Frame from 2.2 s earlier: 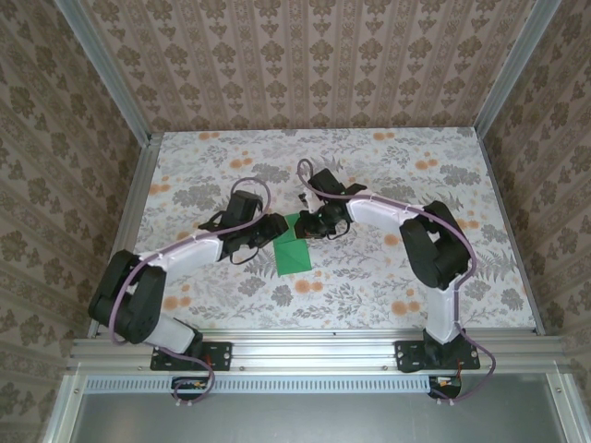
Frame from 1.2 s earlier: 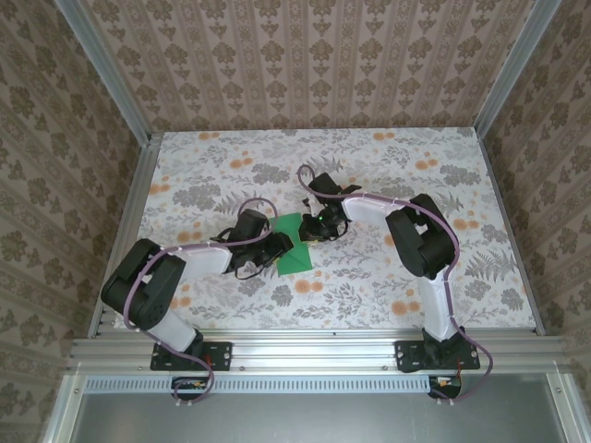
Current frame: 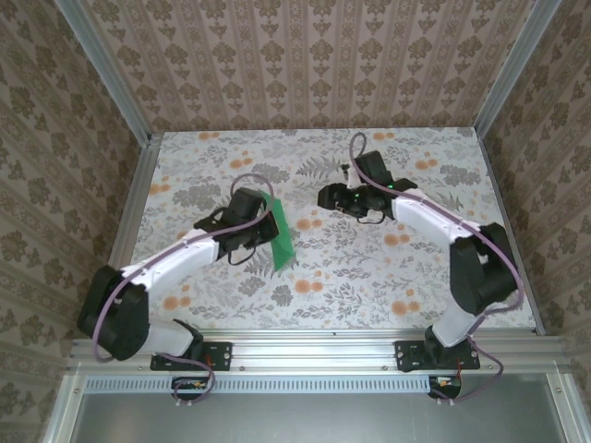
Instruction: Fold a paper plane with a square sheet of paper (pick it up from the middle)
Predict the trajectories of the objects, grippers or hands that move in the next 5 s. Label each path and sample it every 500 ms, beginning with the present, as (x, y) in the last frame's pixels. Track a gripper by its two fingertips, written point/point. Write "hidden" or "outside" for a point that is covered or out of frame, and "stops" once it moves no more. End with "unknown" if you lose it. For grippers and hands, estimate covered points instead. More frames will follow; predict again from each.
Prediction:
green paper sheet: (274, 231) (221, 222) (251, 229) (275, 233) (287, 237) (290, 238) (290, 239) (290, 239) (289, 240) (288, 242) (287, 246)
robot's left gripper: (273, 230)/(274, 230) (236, 223)/(236, 223) (264, 232)/(265, 232) (287, 241)/(296, 244) (303, 218)/(324, 220) (275, 235)/(285, 232) (280, 226)/(284, 224) (279, 229)/(283, 227) stops
robot's right gripper: (318, 203)/(335, 208) (341, 209)/(361, 217) (353, 209)/(372, 219) (358, 209)/(376, 220) (350, 211)/(368, 222) (310, 245)/(327, 253) (303, 254)/(318, 261) (297, 254)/(310, 262) (300, 262)/(305, 266) (305, 262)/(306, 262) (309, 266)/(309, 266)

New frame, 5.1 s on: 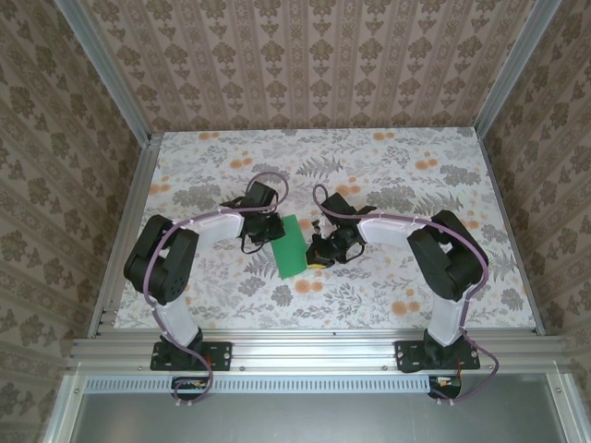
robot's right gripper: (308, 265)/(309, 266) (307, 265)/(310, 266) (307, 260)/(307, 260) (293, 251)/(293, 251) (293, 252)/(294, 252) (289, 251)/(289, 251) stops

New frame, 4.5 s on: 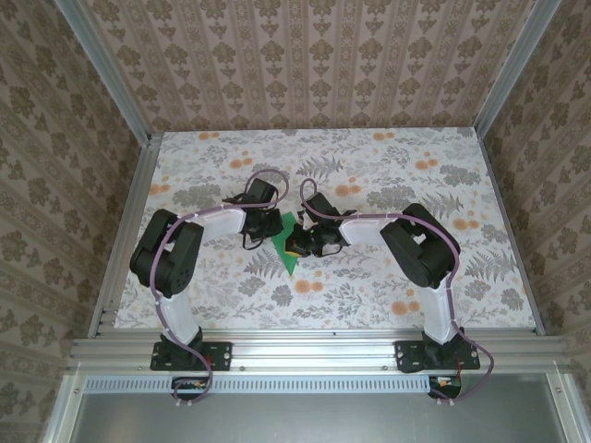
robot's left gripper: (275, 231)/(275, 231) (275, 231)/(275, 231) (275, 231)/(275, 231) (277, 229)/(278, 229) (275, 232)/(275, 231) (280, 244)/(281, 244) stops
robot's right gripper: (286, 251)/(286, 252) (285, 252)/(286, 252) (282, 250)/(286, 252) (279, 248)/(286, 252) (286, 251)/(287, 251) (286, 251)/(287, 252) (286, 252)/(287, 252) (286, 251)/(286, 251) (288, 256)/(288, 256) (288, 262)/(288, 262) (289, 266)/(290, 267)

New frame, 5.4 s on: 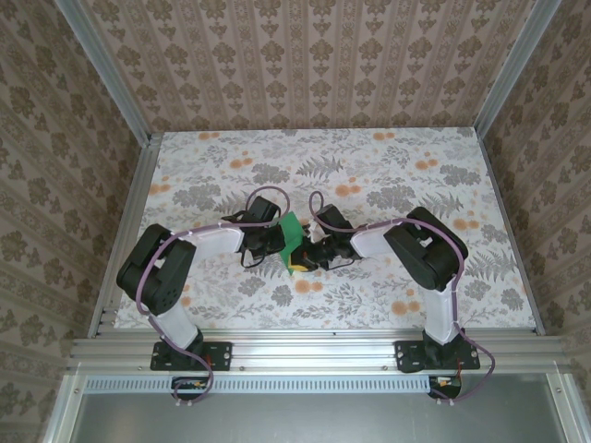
robot's left gripper: (278, 247)/(278, 247) (278, 247)/(278, 247) (278, 247)/(278, 247) (278, 247)/(278, 247) (278, 247)/(278, 247) (278, 247)/(278, 247) (277, 247)/(281, 246) (288, 265)/(288, 264) (292, 265)/(292, 265) stops
robot's right gripper: (289, 266)/(290, 267) (289, 270)/(290, 270) (289, 271)/(290, 271) (289, 266)/(291, 266) (294, 244)/(296, 244) (294, 251)/(295, 251) (295, 251)/(296, 251) (295, 251)/(296, 251) (295, 250)/(296, 251) (302, 240)/(304, 241) (309, 223)/(311, 224)

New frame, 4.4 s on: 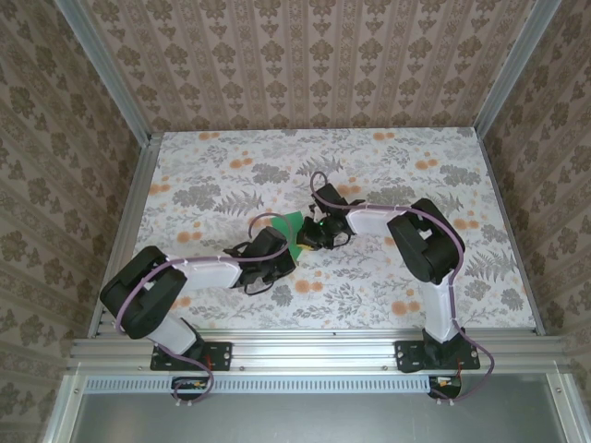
robot's left gripper: (290, 266)/(290, 266) (291, 269)/(292, 268) (291, 269)/(292, 268) (290, 271)/(291, 270) (287, 281)/(288, 281) (279, 269)/(280, 269) (289, 261)/(290, 261) (289, 262)/(290, 261) (290, 262)/(290, 262) (290, 263)/(291, 263) (286, 249)/(295, 246)
robot's right gripper: (299, 244)/(300, 245) (311, 225)/(313, 226) (293, 247)/(295, 248) (299, 250)/(300, 251) (300, 251)/(302, 251) (302, 244)/(304, 245) (298, 239)/(300, 240) (297, 247)/(298, 247) (296, 249)/(297, 250) (314, 226)/(316, 226) (321, 226)/(333, 233)

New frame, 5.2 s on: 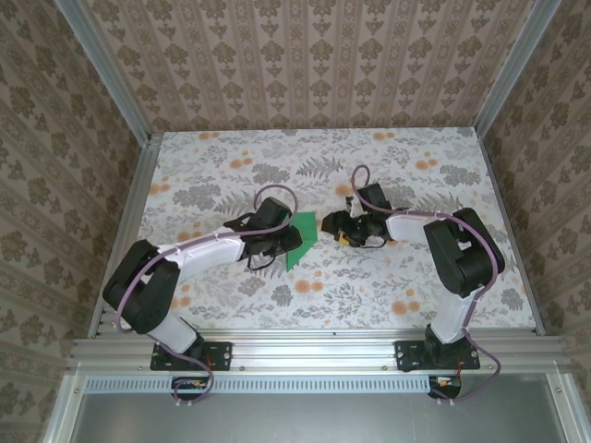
green paper sheet: (299, 237) (299, 237) (299, 237) (299, 237) (314, 234) (327, 235) (328, 235) stops
robot's left gripper: (287, 244)/(296, 240) (283, 245)/(287, 243) (281, 248)/(284, 247) (281, 248)/(284, 247) (279, 248)/(297, 243) (298, 248)/(317, 252) (301, 247)/(320, 256) (308, 248)/(320, 254) (311, 251)/(319, 256) (317, 255)/(318, 256) (316, 258)/(317, 259)
robot's right gripper: (321, 230)/(334, 238) (311, 235)/(323, 242) (305, 239)/(314, 244) (302, 243)/(306, 246) (317, 241)/(318, 241) (328, 243)/(329, 243) (328, 242)/(328, 242) (327, 242)/(327, 243) (327, 242)/(327, 242) (324, 227)/(335, 238) (336, 224)/(346, 230)

